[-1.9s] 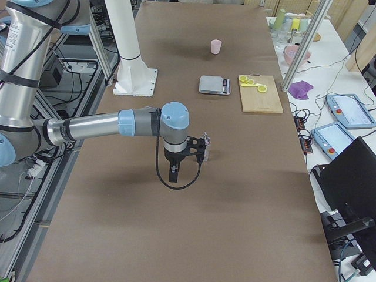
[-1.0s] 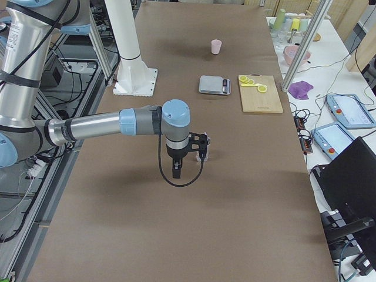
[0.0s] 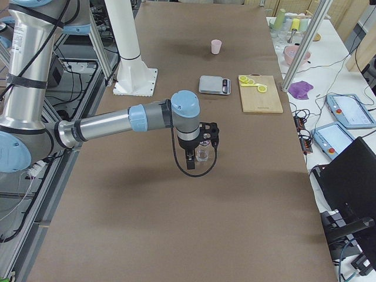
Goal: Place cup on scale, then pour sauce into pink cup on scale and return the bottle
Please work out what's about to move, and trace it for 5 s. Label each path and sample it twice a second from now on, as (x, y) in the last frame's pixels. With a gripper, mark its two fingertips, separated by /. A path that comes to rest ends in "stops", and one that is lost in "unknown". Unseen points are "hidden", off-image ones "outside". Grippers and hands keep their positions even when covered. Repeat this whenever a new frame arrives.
pink cup: (216, 46) (216, 46) (216, 46) (216, 46) (216, 46) (216, 46) (216, 46) (217, 47) (217, 48) (217, 52) (217, 56)
right gripper: outside outside (219, 26)/(219, 24) (218, 30)/(218, 28) (218, 38)/(218, 36) (218, 42)/(218, 39) (218, 42)/(218, 40) (218, 42)/(218, 40) (219, 43)/(219, 41) (219, 47)/(219, 45) (219, 50)/(219, 49)

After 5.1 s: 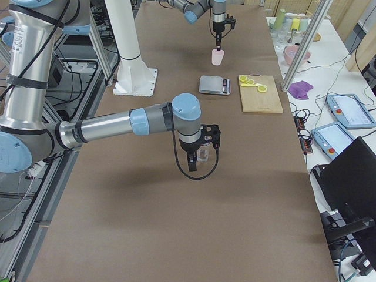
pink cup: (217, 57) (216, 64) (215, 71) (214, 75) stops
left gripper: (193, 171)/(193, 164) (192, 171)/(192, 164) (192, 171)/(192, 164) (192, 171)/(192, 164) (192, 171)/(192, 164) (192, 171)/(192, 164) (192, 170)/(192, 164) (193, 169)/(193, 163) (195, 165)/(195, 159) (196, 161)/(196, 154) (195, 157)/(195, 150)
right gripper: (219, 51)/(219, 49) (217, 58)/(217, 56) (216, 65)/(216, 63) (215, 69)/(215, 67) (214, 70)/(214, 68) (214, 69)/(214, 67) (216, 67)/(216, 64) (219, 54)/(219, 51) (223, 33)/(223, 30) outside outside

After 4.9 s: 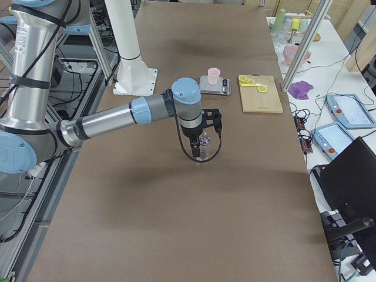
left gripper: (196, 157)/(196, 150) (184, 156)/(185, 149) (182, 154)/(184, 148) (182, 154)/(185, 149) (184, 156)/(188, 152) (186, 158)/(191, 154) (188, 159)/(193, 156) (190, 161)/(195, 157) (193, 161)/(196, 156) (197, 161)/(198, 155) (199, 162)/(200, 154)

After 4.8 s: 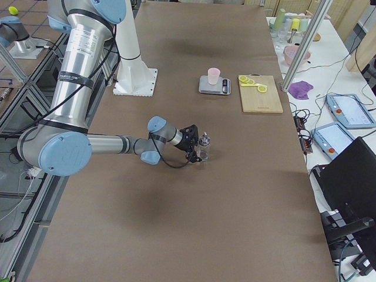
clear glass sauce bottle: (203, 149) (203, 149) (203, 149) (203, 149) (203, 148) (203, 148) (204, 146) (205, 144) (207, 140) (209, 134) (211, 128)
left gripper: (199, 162)/(199, 154) (200, 162)/(200, 154) (202, 161)/(201, 153) (203, 160)/(202, 152) (204, 159)/(202, 152) (204, 158)/(203, 151) (206, 156)/(204, 150) (207, 154)/(205, 148) (208, 150)/(206, 144) (210, 144)/(208, 139) (212, 139)/(209, 133)

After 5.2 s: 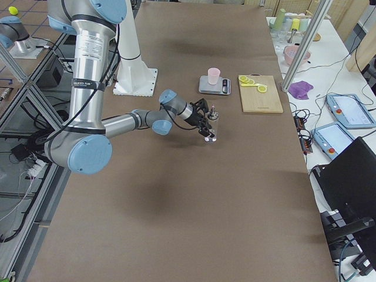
clear glass sauce bottle: (211, 125) (213, 112) (214, 99) (214, 92) (212, 90) (212, 88) (211, 86) (211, 85) (211, 84) stops
left gripper: (213, 136)/(210, 131) (213, 123)/(210, 118) (214, 109)/(211, 104) (213, 101)/(211, 96) (211, 97)/(210, 93) (211, 95)/(209, 91) (210, 93)/(209, 89) (210, 91)/(209, 87) (210, 90)/(208, 86) stops

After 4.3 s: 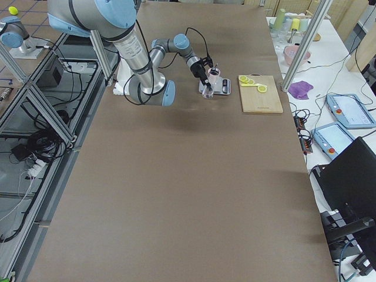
left gripper: (210, 89)/(208, 85) (209, 89)/(207, 84) (209, 88)/(206, 84) (209, 88)/(205, 84) (208, 87)/(204, 83) (207, 87)/(203, 83) stops

